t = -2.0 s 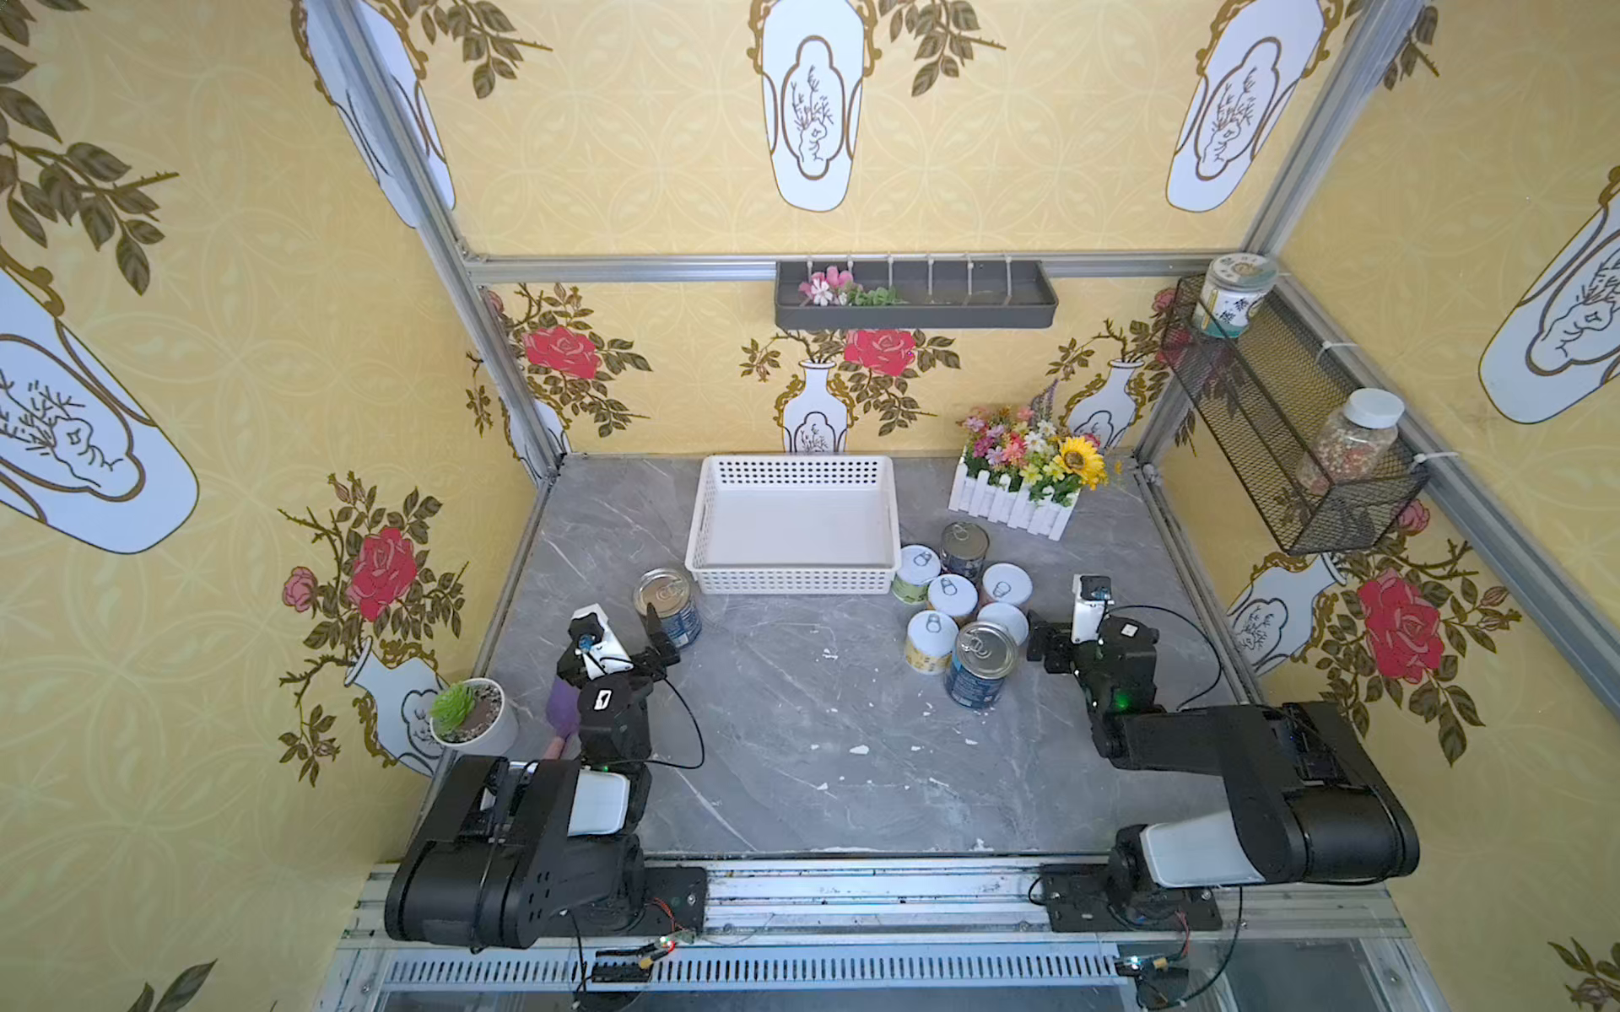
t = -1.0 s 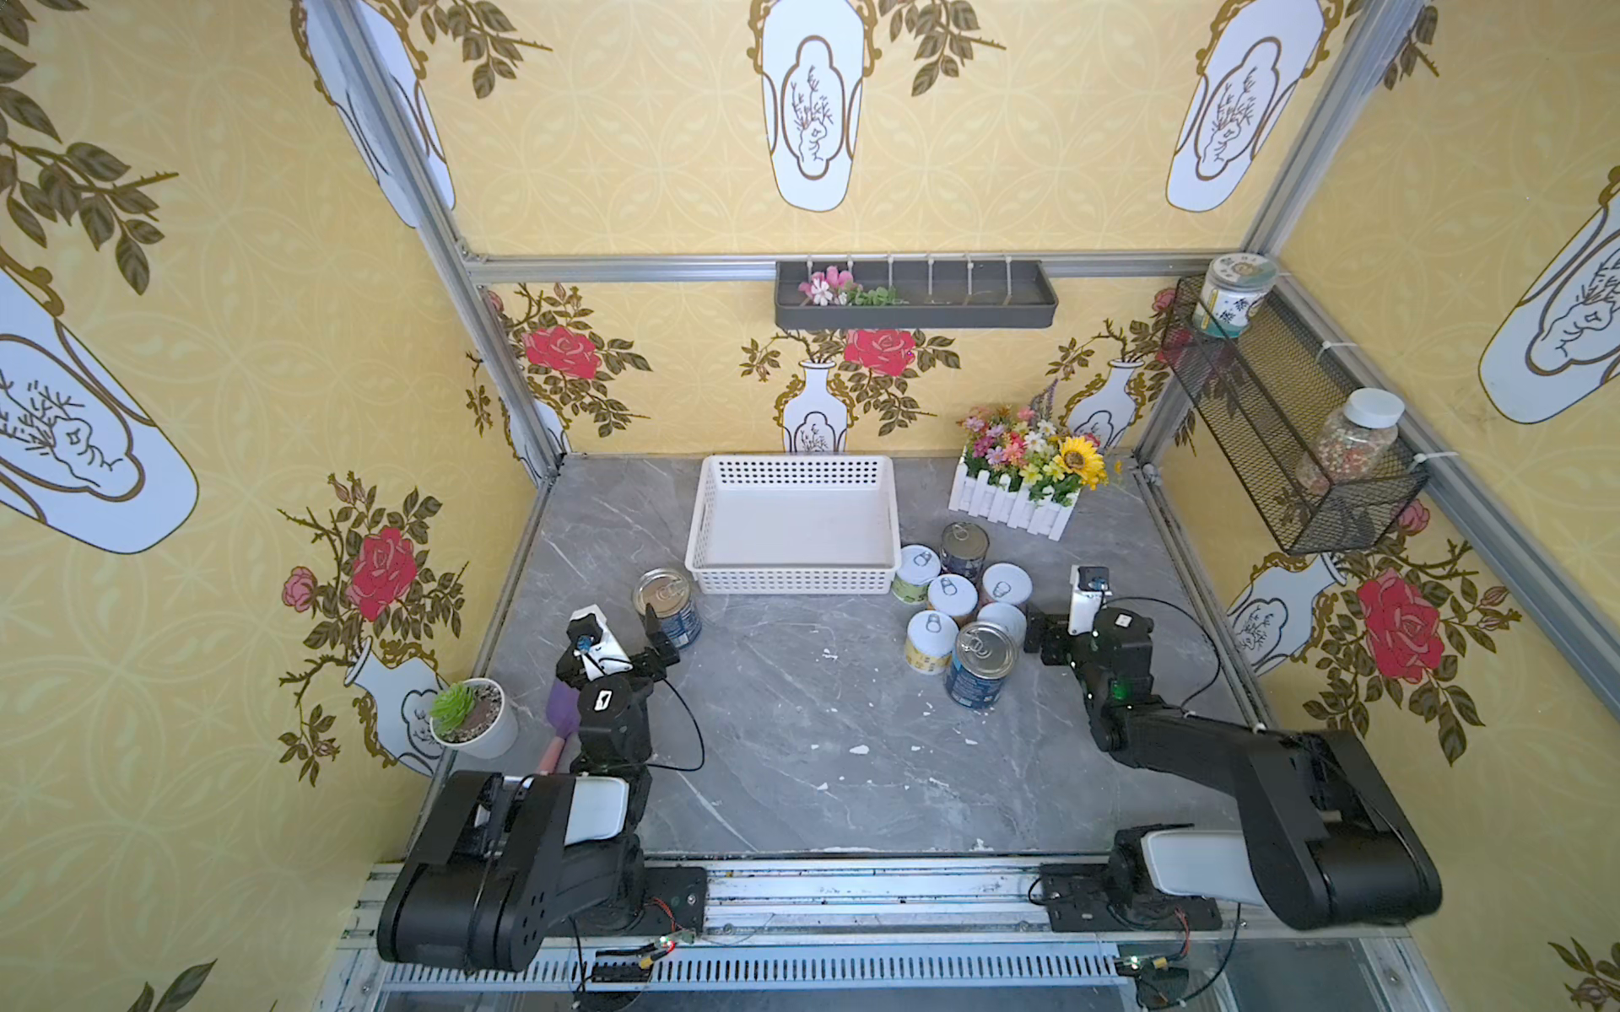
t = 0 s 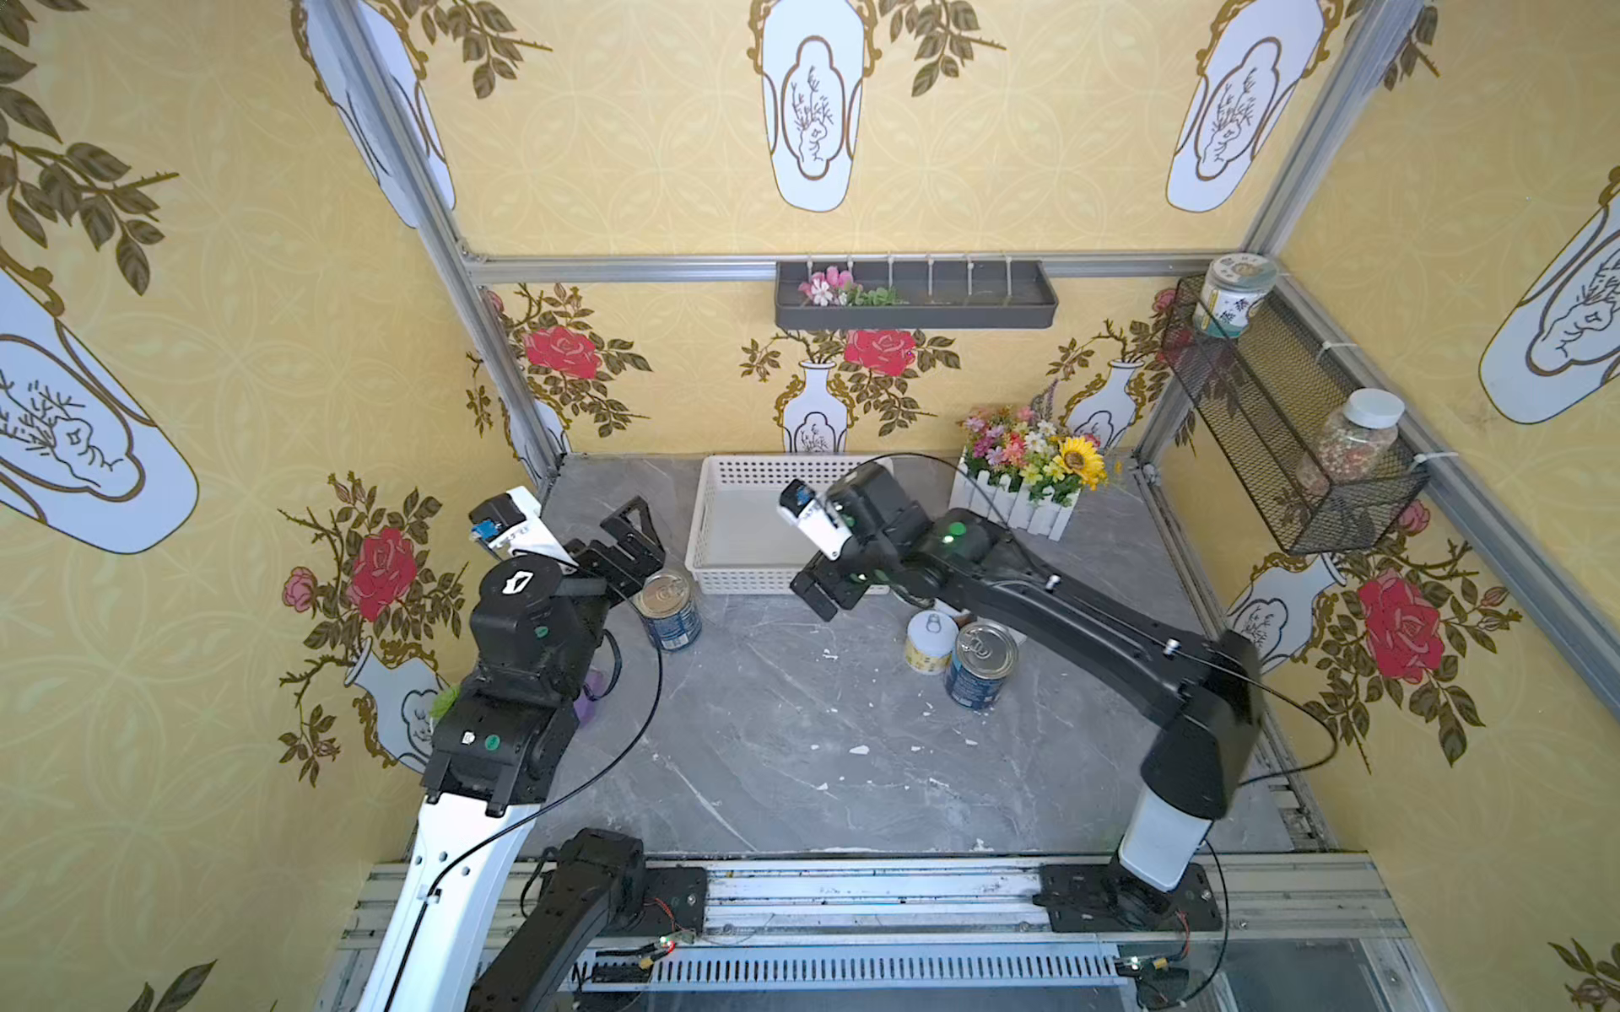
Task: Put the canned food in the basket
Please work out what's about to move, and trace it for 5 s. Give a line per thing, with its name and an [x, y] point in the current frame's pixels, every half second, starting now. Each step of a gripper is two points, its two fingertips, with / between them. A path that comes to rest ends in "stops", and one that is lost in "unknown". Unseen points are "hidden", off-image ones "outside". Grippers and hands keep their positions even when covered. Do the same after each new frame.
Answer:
white plastic basket: [792, 524] [792, 524] [792, 524] [792, 524] [808, 533] [815, 583] [811, 619] [807, 638] stops
small pink can: [1000, 632] hidden hidden hidden [1000, 632] hidden [1030, 650] [1030, 650] [1030, 650] hidden hidden
small green can: [914, 574] hidden [914, 574] [914, 574] [922, 582] hidden [947, 595] [947, 595] [947, 595] hidden [947, 595]
small orange can: [952, 605] hidden [952, 605] [952, 605] [960, 609] hidden [987, 625] [987, 625] [987, 625] hidden hidden
robot's left gripper: [583, 543]/[644, 504] [637, 612]/[696, 593] [636, 614]/[696, 594] [634, 614]/[694, 594] [632, 614]/[692, 593] [633, 614]/[693, 592] [635, 616]/[695, 593] [633, 617]/[693, 593] [630, 615]/[690, 587] [607, 597]/[670, 564] [627, 593]/[688, 566]
robot's right gripper: [797, 584]/[840, 533] [794, 605]/[822, 550] [819, 590]/[840, 551] [821, 592]/[834, 565] [829, 583]/[830, 581] [847, 647]/[848, 643] [849, 702]/[849, 698] [843, 719]/[843, 713] [836, 733]/[841, 682] [888, 606]/[943, 561] [935, 580]/[1001, 560]

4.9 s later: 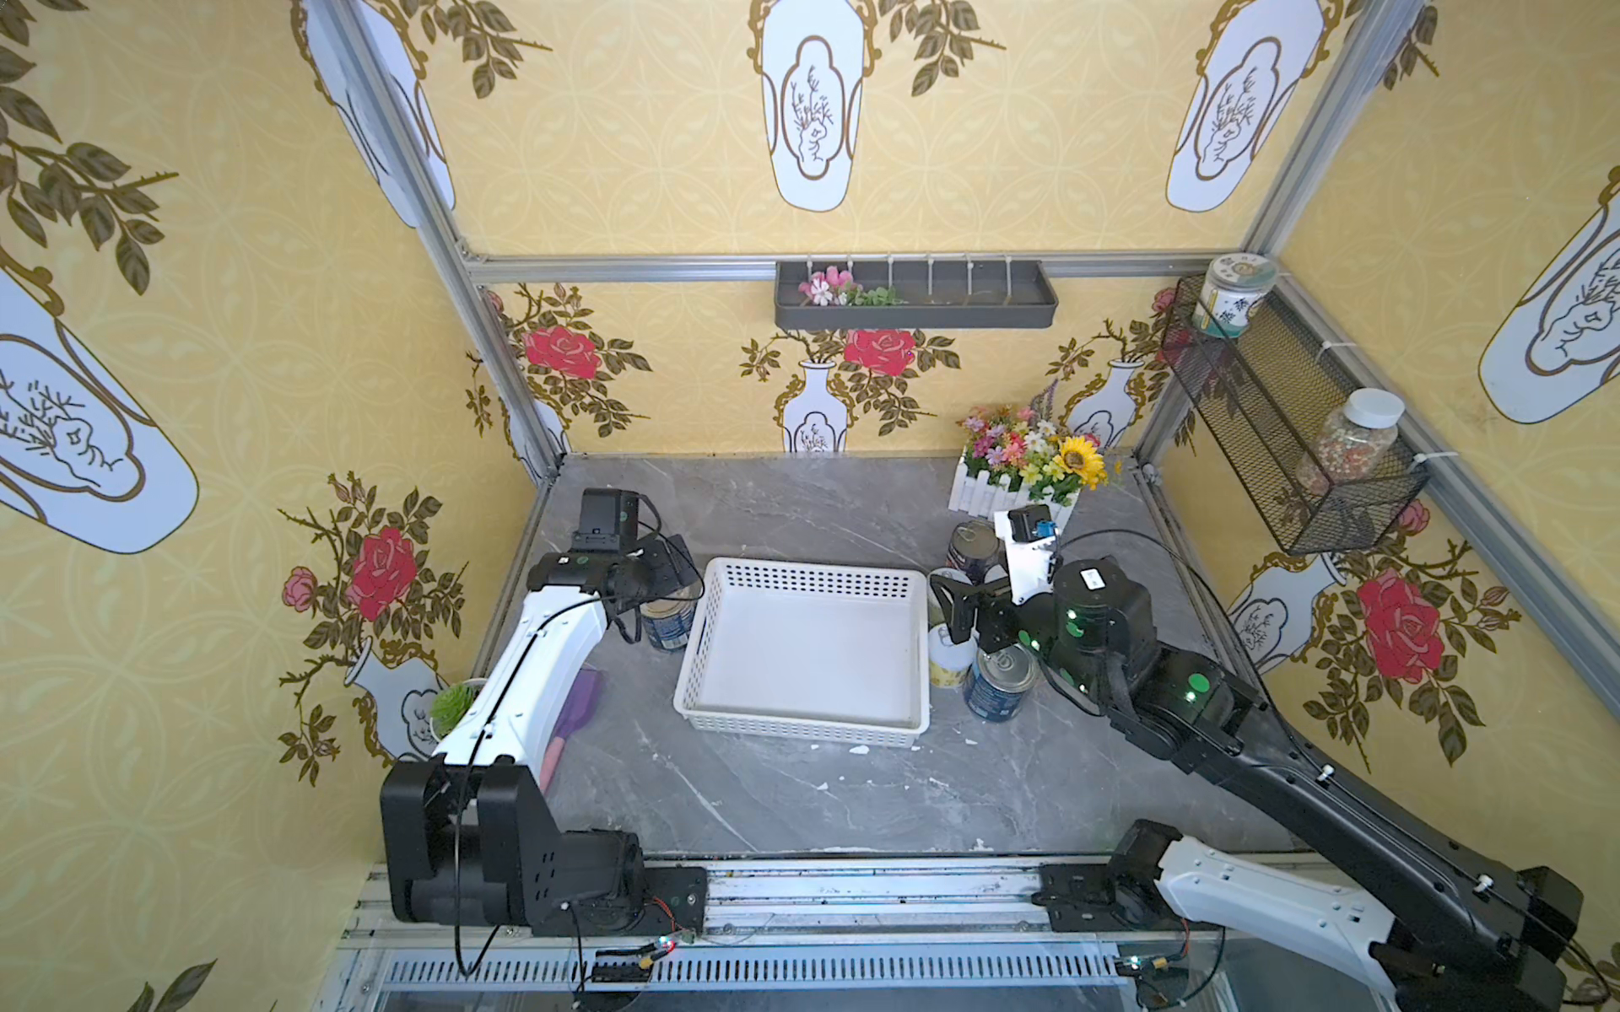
large blue can: [668, 610] [668, 610] [668, 610] [675, 606] [672, 607] [673, 594] [676, 577] [732, 574] [732, 569] [741, 586] [743, 594]
robot's left gripper: [625, 592]/[686, 564] [627, 611]/[689, 587] [635, 620]/[696, 597] [645, 598]/[705, 576] [648, 604]/[702, 585] [623, 589]/[681, 567] [640, 581]/[696, 558] [690, 571]/[744, 553] [696, 563]/[751, 547] [703, 580]/[758, 566] [710, 582]/[763, 569]

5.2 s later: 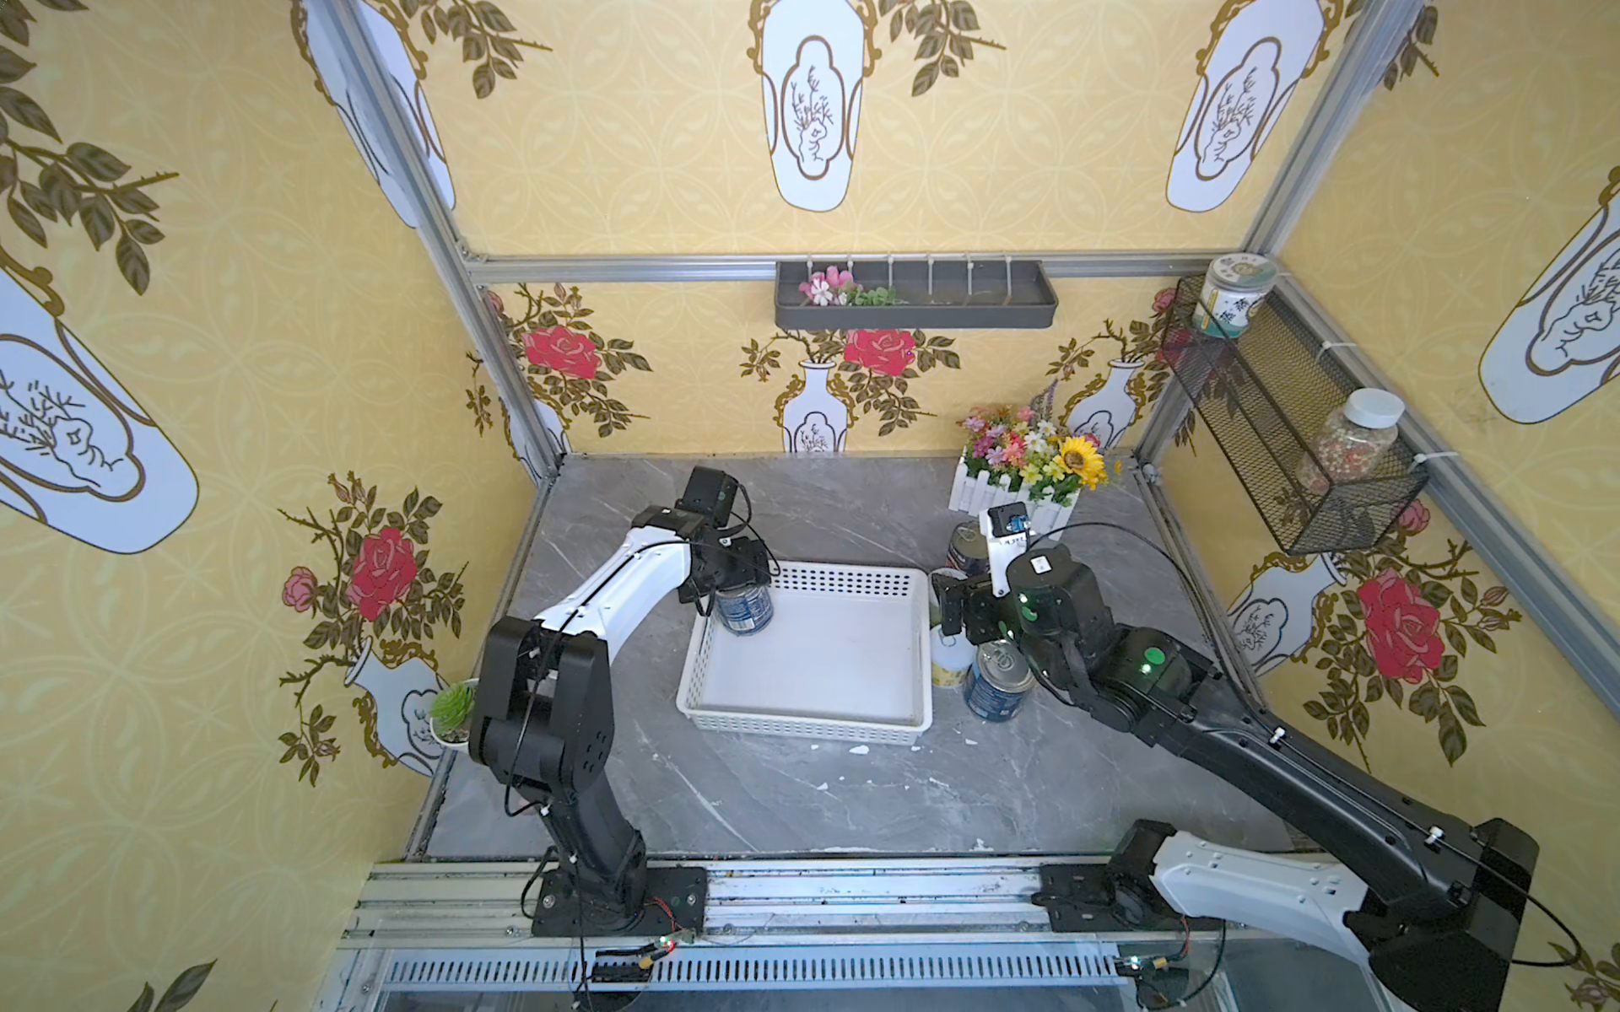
robot's left gripper: [710, 586]/[763, 574] [710, 587]/[765, 574] [709, 559]/[770, 545] [664, 631]/[724, 609] stops
robot's right gripper: [934, 579]/[1002, 562] [930, 582]/[997, 564] [934, 581]/[1002, 563] [1004, 559]/[1080, 571] [1016, 604]/[1082, 623] [987, 643]/[1051, 655] [964, 660]/[1030, 659] [963, 668]/[1028, 665] [965, 666]/[1026, 663] [967, 659]/[1029, 654] [960, 635]/[1025, 624]

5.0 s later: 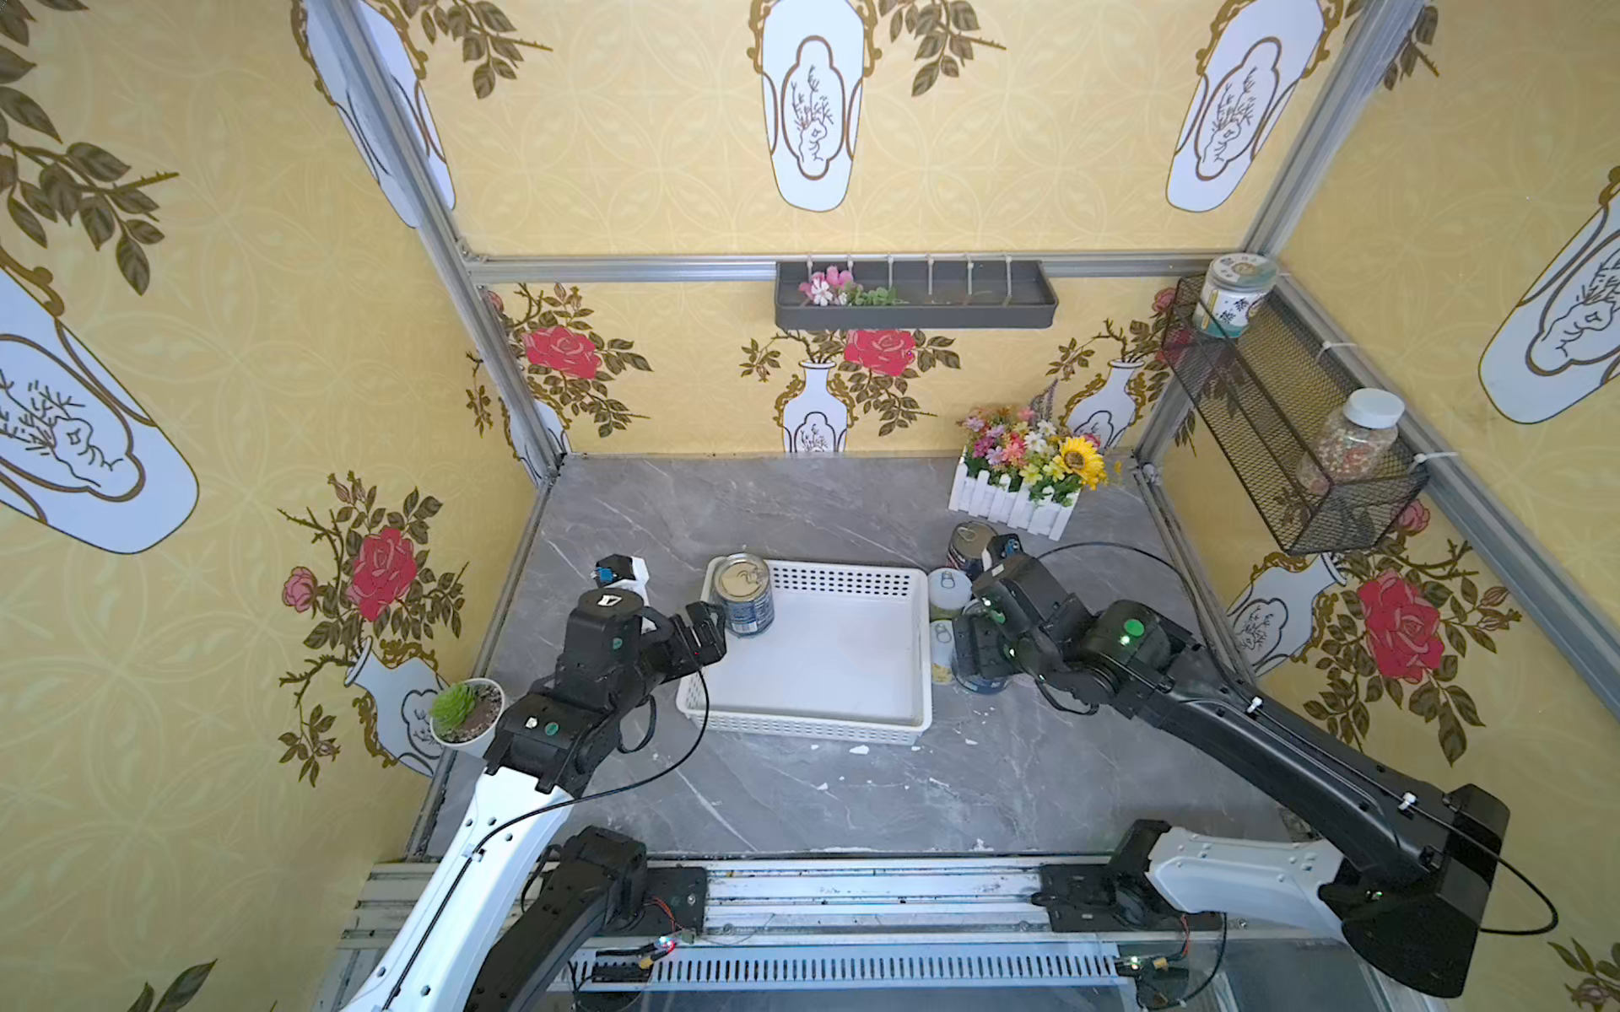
large blue can: [985, 650] [919, 630] [838, 620] [815, 602] [809, 598] stops
robot's right gripper: [958, 634]/[1023, 623] [887, 618]/[951, 598] [807, 610]/[865, 587] [783, 591]/[838, 572] [781, 582]/[834, 566] [774, 576]/[826, 561] [769, 574]/[822, 559] [762, 552]/[821, 537] [885, 553]/[952, 540] [1029, 566]/[1097, 590] [1034, 615]/[1094, 646]

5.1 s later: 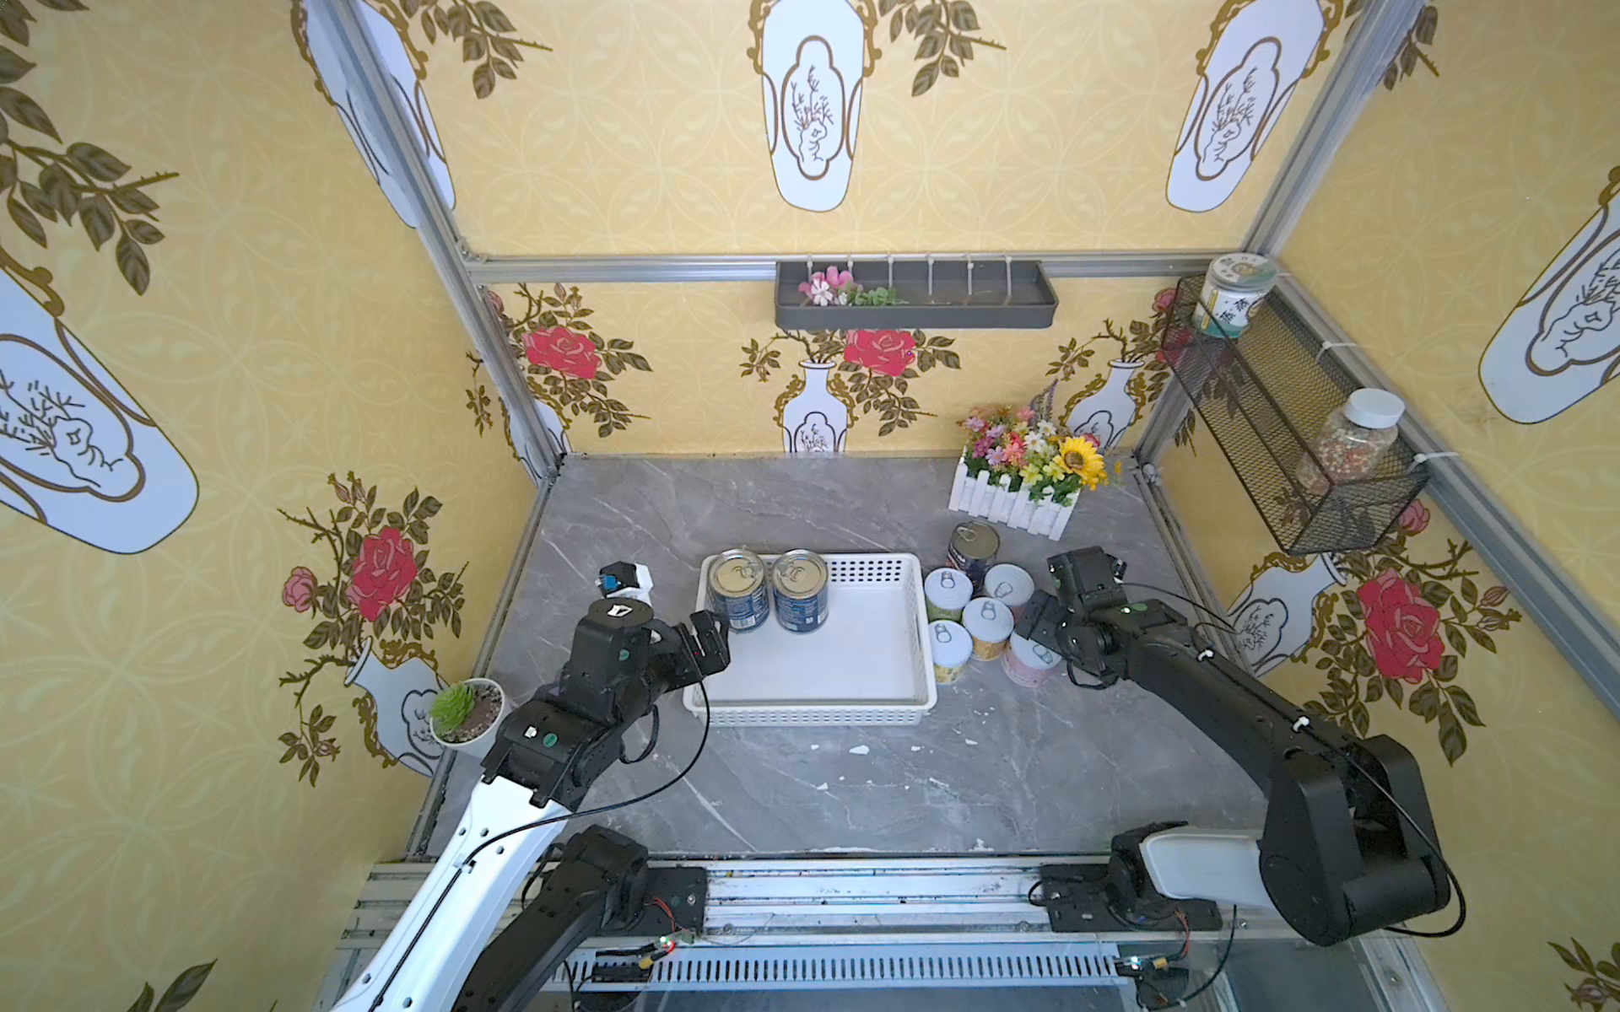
small pink can: [1030, 650] [1030, 651] [1030, 653] [1030, 654] [1031, 656] [1033, 658] [1027, 647] [1001, 629] [935, 609] [884, 602] [862, 601]
robot's right gripper: [1031, 621]/[1091, 652] [1018, 628]/[1075, 660] [1007, 642]/[1064, 671] [1006, 644]/[1065, 672] [1008, 638]/[1062, 658] [1014, 640]/[1063, 657] [1015, 630]/[1064, 647] [980, 614]/[1034, 621] [902, 593]/[957, 589] [861, 590]/[914, 583] [837, 599]/[887, 591]

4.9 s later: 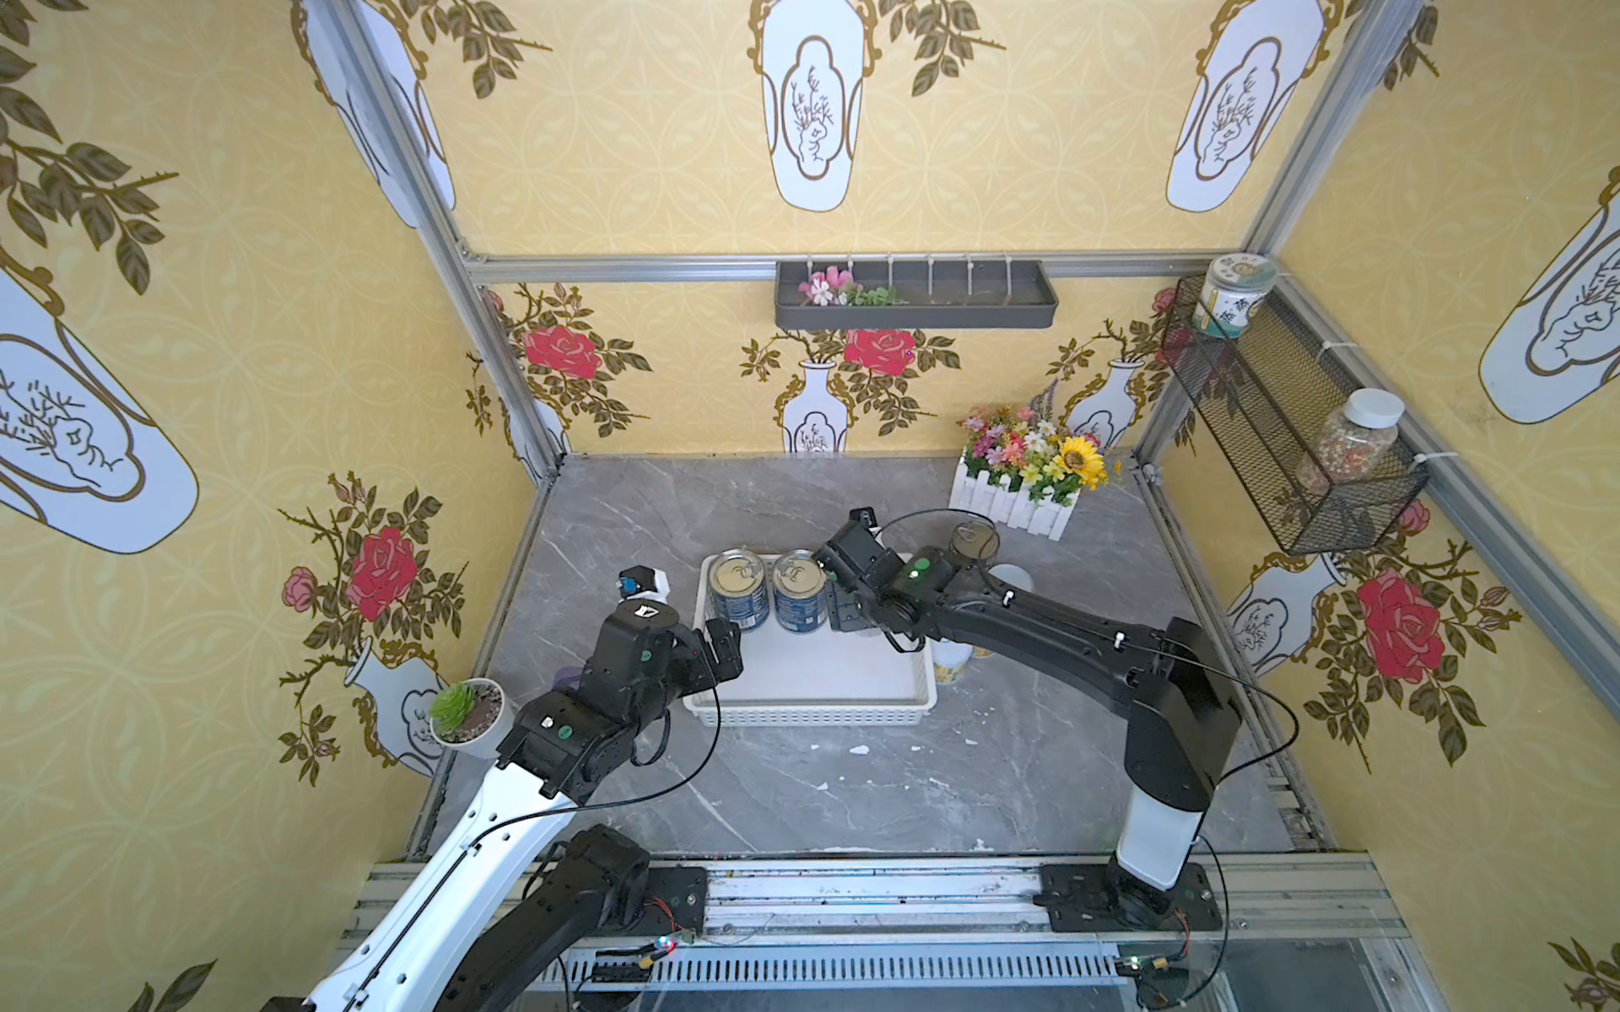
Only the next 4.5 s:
robot's right gripper: [840, 599]/[891, 591] [849, 594]/[896, 591] [837, 591]/[881, 588] [829, 585]/[873, 582] [820, 579]/[874, 579] [830, 542]/[890, 542] [928, 550]/[992, 552] [1003, 559]/[1062, 580] [993, 567]/[1051, 587] [983, 570]/[1040, 589]

